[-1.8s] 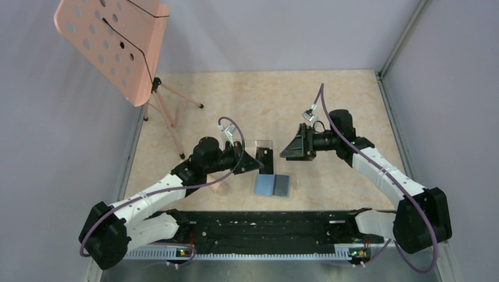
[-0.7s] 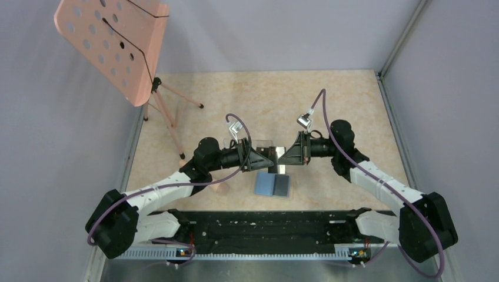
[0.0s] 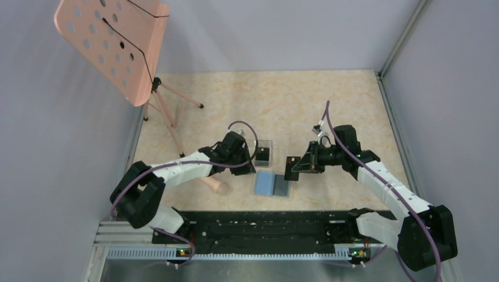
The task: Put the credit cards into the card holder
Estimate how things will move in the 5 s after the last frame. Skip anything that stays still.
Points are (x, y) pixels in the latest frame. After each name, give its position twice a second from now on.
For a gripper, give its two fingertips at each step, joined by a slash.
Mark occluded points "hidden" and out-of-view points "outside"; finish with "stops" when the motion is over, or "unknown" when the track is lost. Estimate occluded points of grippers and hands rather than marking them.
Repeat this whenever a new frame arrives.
blue card holder: (272, 185) (272, 186) (271, 187) (272, 187) (281, 184) (290, 181) stops
black credit card: (292, 168) (293, 171) (294, 174) (295, 177) (296, 172) (298, 169) (300, 170) (299, 174) (296, 179) stops
black credit card: (263, 154) (264, 148) (265, 142) (265, 141) (265, 141) (265, 141) (265, 141) (265, 141) hidden hidden hidden
clear plastic box: (248, 153) (249, 147) (250, 141) stops
robot's left gripper: (251, 172)/(255, 171) (263, 159)/(267, 158) (251, 177)/(260, 175) (245, 188)/(255, 185) (252, 197)/(261, 194) (270, 179)/(279, 178) (268, 190)/(274, 189) (272, 191)/(276, 190) stops
robot's right gripper: (292, 169)/(292, 169) (294, 173)/(294, 173) (295, 175)/(295, 175) (295, 177)/(295, 177) (295, 176)/(295, 176) (297, 171)/(297, 171) (302, 170)/(302, 170) (298, 176)/(298, 176) (296, 180)/(296, 180) (295, 182)/(295, 182) (292, 183)/(293, 183)

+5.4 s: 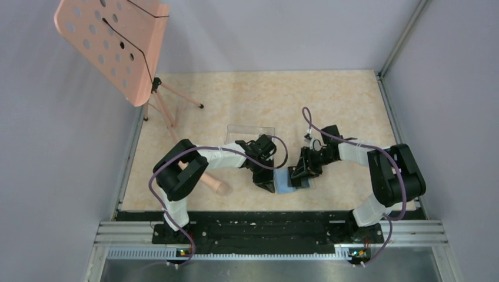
black credit card: (295, 177) (293, 175) (293, 175) (295, 178) (294, 180) (293, 181) (293, 182) (293, 182) (294, 182) (284, 181) (279, 182)
robot's left gripper: (273, 191)/(274, 191) (273, 191)/(274, 191) (274, 191)/(274, 191) (274, 191)/(274, 191) (274, 191)/(274, 191) (274, 191)/(274, 191) (274, 191)/(275, 191) (274, 191)/(275, 191) (277, 190)/(278, 190) (275, 191)/(276, 191) (262, 184)/(266, 184)
robot's right gripper: (292, 177)/(296, 179) (293, 176)/(296, 177) (294, 175)/(294, 175) (298, 177)/(298, 177) (295, 180)/(295, 180) (293, 182)/(293, 182) (295, 183)/(297, 184) (297, 179)/(307, 181) (292, 182)/(300, 183) (287, 181)/(287, 181) (280, 182)/(284, 183)

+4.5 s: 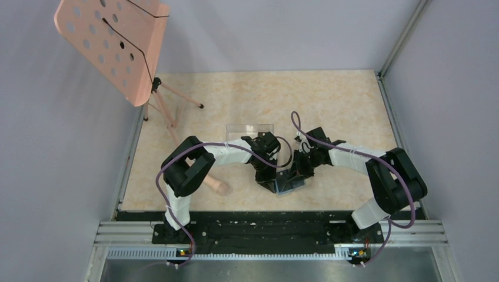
robot's left gripper: (275, 191)/(275, 191) (262, 183)/(266, 183) (266, 181)/(271, 180) (270, 180)/(277, 179) (269, 182)/(277, 181) (274, 182)/(279, 181) (274, 180)/(279, 180) (281, 179)/(286, 178) (290, 178)/(295, 178) (289, 181)/(294, 180) (269, 181)/(276, 179)

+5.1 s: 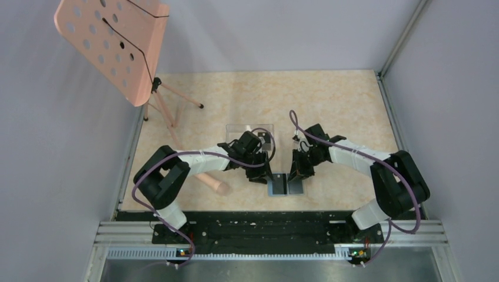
robot's left gripper: (267, 182)/(274, 180) (272, 182)/(278, 180) (274, 178)/(282, 177) (273, 180)/(280, 180) (271, 182)/(278, 182) (279, 180)/(279, 180) (281, 180)/(287, 180) (291, 180)/(298, 179) (263, 155)/(270, 152) (250, 161)/(257, 158) (248, 161)/(256, 158)
robot's right gripper: (288, 181)/(288, 181) (286, 184)/(286, 184) (286, 185)/(286, 185) (286, 185)/(286, 185) (286, 185)/(286, 185) (286, 185)/(286, 185) (294, 165)/(295, 165) (299, 160)/(299, 160) (278, 142)/(284, 144) (271, 140)/(273, 141) (269, 150)/(270, 150)

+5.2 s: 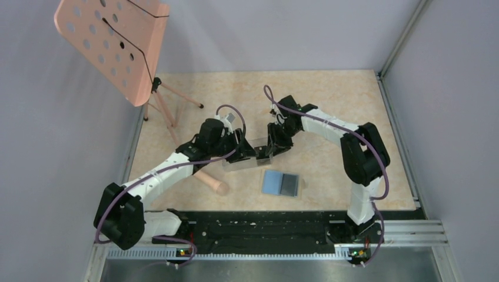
black credit card: (261, 152) (259, 154) (258, 154) (258, 155) (258, 156) (257, 156) (257, 156) (258, 143) (274, 151) (278, 147) (281, 155)
robot's left gripper: (250, 157)/(257, 154) (249, 161)/(256, 158) (251, 159)/(257, 156) (252, 159)/(252, 159) (255, 155)/(256, 155) (261, 154)/(263, 153) (262, 158)/(262, 158) (257, 145)/(257, 145) (274, 156)/(274, 156) (278, 150)/(278, 150) (268, 167)/(273, 166)
robot's right gripper: (267, 155)/(272, 155) (261, 158)/(269, 160) (261, 158)/(266, 160) (262, 159)/(266, 161) (262, 160)/(266, 161) (262, 160)/(266, 161) (262, 159)/(265, 160) (266, 144)/(275, 148) (279, 147)/(282, 150) (278, 149)/(278, 149) (281, 157)/(281, 157)

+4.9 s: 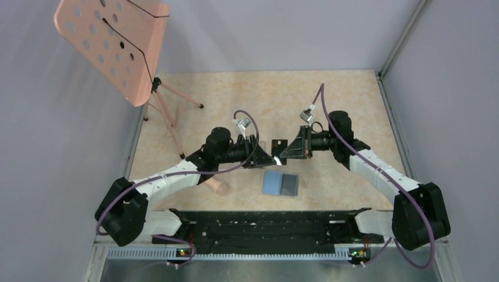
blue card holder: (280, 183) (280, 183) (281, 183) (281, 183) (285, 182) (287, 183) stops
black credit card: (279, 152) (291, 175) (293, 178) (292, 178) (293, 175) (292, 178) (290, 182) (289, 184) (289, 184) (289, 185) (284, 184)
robot's left gripper: (271, 163)/(275, 161) (256, 195)/(262, 194) (266, 197)/(269, 197) (256, 186)/(262, 186) (265, 188)/(267, 188) (267, 191)/(268, 191) (269, 191)/(270, 191) stops
robot's right gripper: (280, 155)/(280, 155) (291, 177)/(291, 177) (295, 180)/(295, 180) (293, 180)/(293, 180) (294, 177)/(294, 177) (293, 181)/(293, 181) (291, 186)/(291, 186) (289, 187)/(289, 187) (287, 185)/(291, 187) (288, 181)/(299, 182) (280, 183)/(286, 185)

